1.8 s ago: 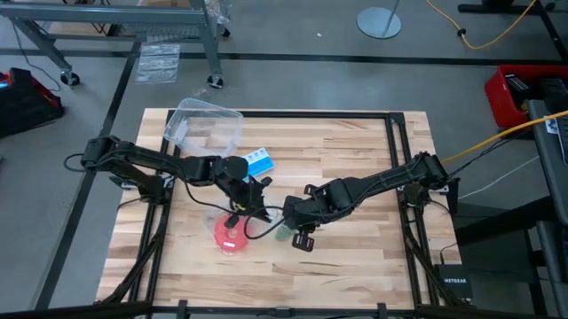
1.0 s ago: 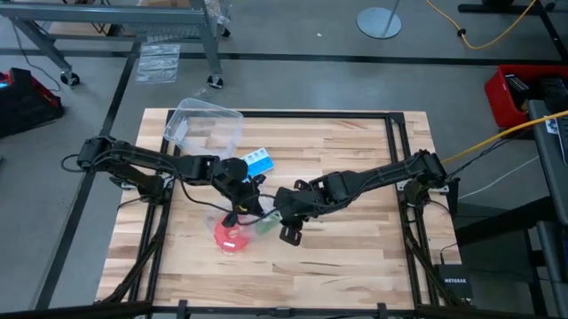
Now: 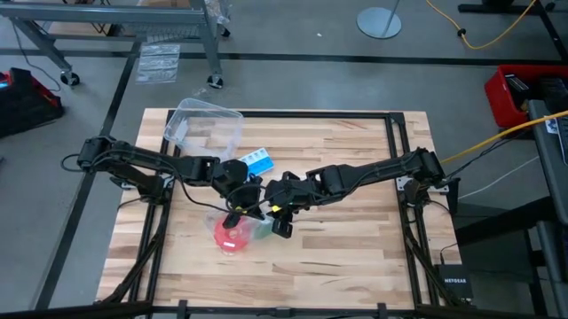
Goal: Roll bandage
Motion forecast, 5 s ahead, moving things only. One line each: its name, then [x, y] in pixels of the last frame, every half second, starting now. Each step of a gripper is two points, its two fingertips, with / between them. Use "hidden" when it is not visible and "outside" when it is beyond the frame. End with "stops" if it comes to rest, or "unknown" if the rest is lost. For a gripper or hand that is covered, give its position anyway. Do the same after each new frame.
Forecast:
robot's right gripper: [267, 214]/[269, 206] [265, 217]/[267, 208] [266, 217]/[267, 213] [265, 216]/[266, 213] [263, 218]/[264, 211] [261, 218]/[261, 213] stops

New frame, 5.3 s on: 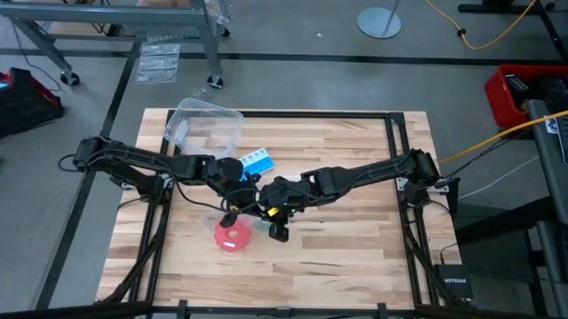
green bandage in clear wrapper: [259, 223] [258, 223] [258, 221] [251, 219] [248, 217] [247, 213] [246, 207] [246, 202] stops
robot's left gripper: [263, 215]/[263, 215] [262, 216]/[262, 216] [261, 217]/[261, 217] [260, 215]/[260, 215] [260, 215]/[260, 215] [260, 214]/[260, 214] [261, 210]/[261, 210] [259, 196]/[259, 196] [257, 191]/[257, 191] stops
robot's right gripper: [262, 221]/[263, 216] [260, 218]/[260, 215] [261, 217]/[261, 216] [261, 218]/[261, 217] [261, 218]/[261, 217] [261, 218]/[261, 217] [261, 216]/[261, 214] [259, 207]/[260, 199] [258, 196]/[260, 190] stops

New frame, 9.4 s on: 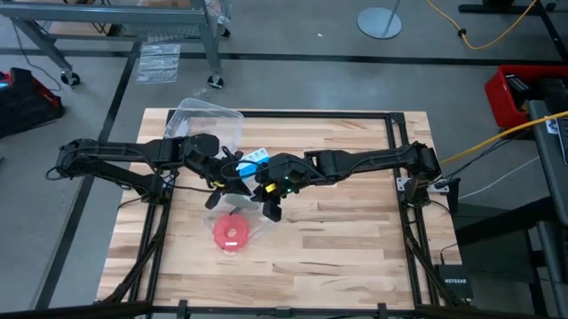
robot's right gripper: [250, 198]/[251, 193] [250, 200]/[252, 190] [249, 198]/[251, 190] [250, 196]/[251, 192] [250, 197]/[251, 193] [253, 198]/[253, 196] [254, 200]/[254, 198] [256, 201]/[256, 200] [255, 203]/[256, 201] [254, 207]/[254, 205] [255, 208]/[255, 206]

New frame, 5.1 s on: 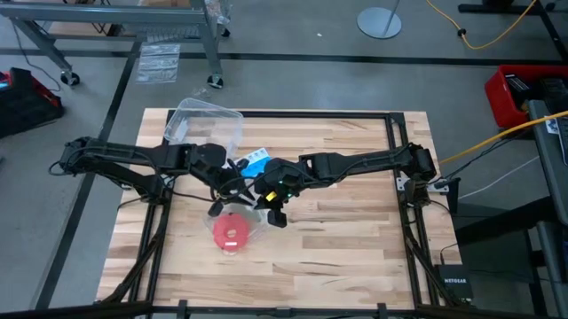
robot's right gripper: [255, 208]/[255, 206] [255, 208]/[255, 206] [249, 206]/[250, 196] [249, 204]/[250, 198] [252, 205]/[252, 204] [253, 205]/[253, 205] [252, 203]/[252, 203] [249, 201]/[249, 201] [249, 201]/[249, 201] [248, 198]/[248, 198] [247, 196]/[247, 196]

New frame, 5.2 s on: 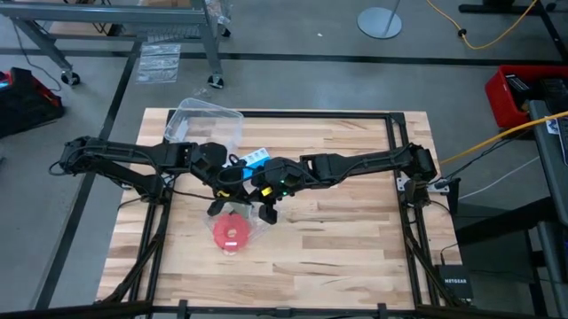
green bandage in clear wrapper: [240, 207] [241, 207] [243, 207] [245, 207] [249, 208] [252, 209] [255, 210] [256, 210] [255, 208] [254, 205] [254, 203]
robot's left gripper: [251, 206]/[250, 207] [249, 206]/[249, 208] [249, 209]/[248, 211] [252, 208]/[251, 210] [256, 205]/[254, 208] [263, 195]/[259, 205] [267, 198]/[262, 206] [265, 202]/[265, 203] [263, 201]/[263, 201] [262, 195]/[262, 195] [261, 192]/[261, 192]
robot's right gripper: [247, 196]/[247, 196] [246, 193]/[246, 193] [249, 183]/[249, 183] [251, 177]/[251, 176] [256, 188]/[256, 188] [260, 193]/[260, 193] [259, 194]/[259, 194] [259, 194]/[259, 194] [260, 201]/[259, 195] [266, 201]/[266, 194] [259, 199]/[260, 192]

